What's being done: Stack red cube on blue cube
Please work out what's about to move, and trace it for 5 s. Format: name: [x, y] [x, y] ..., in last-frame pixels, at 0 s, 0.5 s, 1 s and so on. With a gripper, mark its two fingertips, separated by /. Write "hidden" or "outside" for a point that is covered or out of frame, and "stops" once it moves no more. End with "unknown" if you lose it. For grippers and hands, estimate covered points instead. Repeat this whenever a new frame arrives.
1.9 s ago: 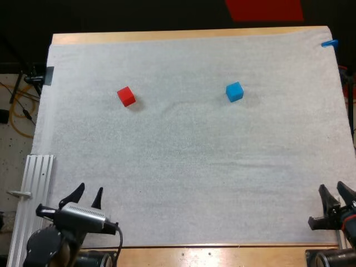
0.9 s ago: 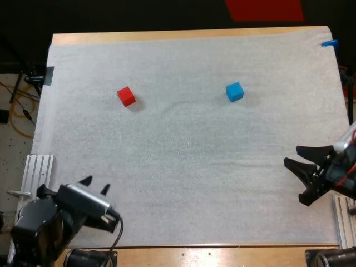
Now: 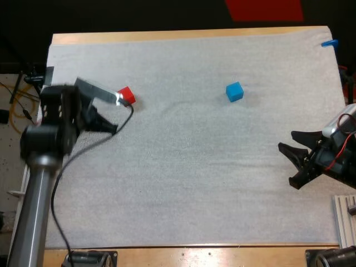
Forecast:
red cube: [126, 97] [126, 97] [126, 97] [131, 103] [137, 111] [144, 119] [146, 125] [148, 132] stops
robot's left gripper: [91, 106]/[91, 106] [95, 70]/[95, 70] [104, 72]/[104, 72] [115, 80]/[115, 80] [124, 90]/[124, 90] [144, 104]/[144, 104] [147, 118]/[147, 118] [149, 128]/[149, 128] [145, 115]/[145, 115] [107, 111]/[107, 111] [92, 155]/[92, 155]
robot's right gripper: [290, 145]/[284, 136] [291, 145]/[284, 135] [291, 145]/[284, 135] [291, 145]/[284, 135] [291, 145]/[284, 135] [291, 145]/[284, 135] [291, 145]/[284, 135] [290, 141]/[284, 131] [290, 140]/[284, 130] [270, 140]/[260, 128] [238, 139]/[226, 128]

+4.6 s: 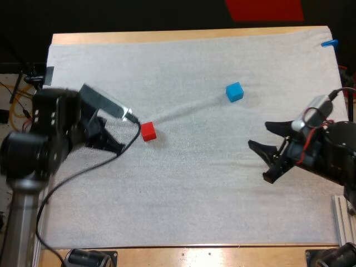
red cube: [148, 132] [148, 132] [148, 132] [148, 132] [148, 132] hidden hidden hidden hidden hidden [243, 72]
robot's left gripper: [103, 120]/[103, 120] [89, 162]/[89, 162] [78, 177]/[78, 177] [78, 178]/[78, 178] [78, 178]/[78, 178] [78, 178]/[78, 178] [78, 178]/[78, 178] [78, 178]/[78, 178] [84, 180]/[84, 180] [91, 176]/[91, 176] [97, 165]/[97, 165]
robot's right gripper: [264, 140]/[254, 128] [231, 139]/[218, 128] [182, 133]/[167, 124] [156, 123]/[142, 110] [151, 129]/[134, 112] [153, 135]/[139, 117] [153, 141]/[139, 125] [155, 136]/[144, 124] [181, 99]/[171, 85] [242, 67]/[235, 51] [248, 80]/[241, 66]

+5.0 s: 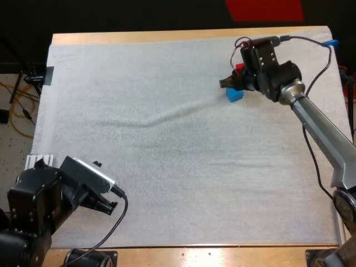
red cube: [243, 72] [238, 80] [235, 86] [238, 85] [235, 85] stops
robot's left gripper: [97, 165]/[97, 165] [103, 161]/[103, 161] [103, 161]/[103, 161] [103, 161]/[103, 161] [103, 161]/[103, 161] [103, 160]/[103, 160] [97, 124]/[97, 124] [94, 96]/[94, 96] [63, 98]/[63, 98] [68, 177]/[68, 177] [73, 203]/[73, 203]
robot's right gripper: [248, 80]/[241, 66] [240, 90]/[232, 77] [242, 91]/[234, 79] [243, 91]/[235, 78] [242, 91]/[233, 75] [246, 83]/[234, 61] [279, 58]/[270, 31] [338, 67]/[334, 38] outside outside outside

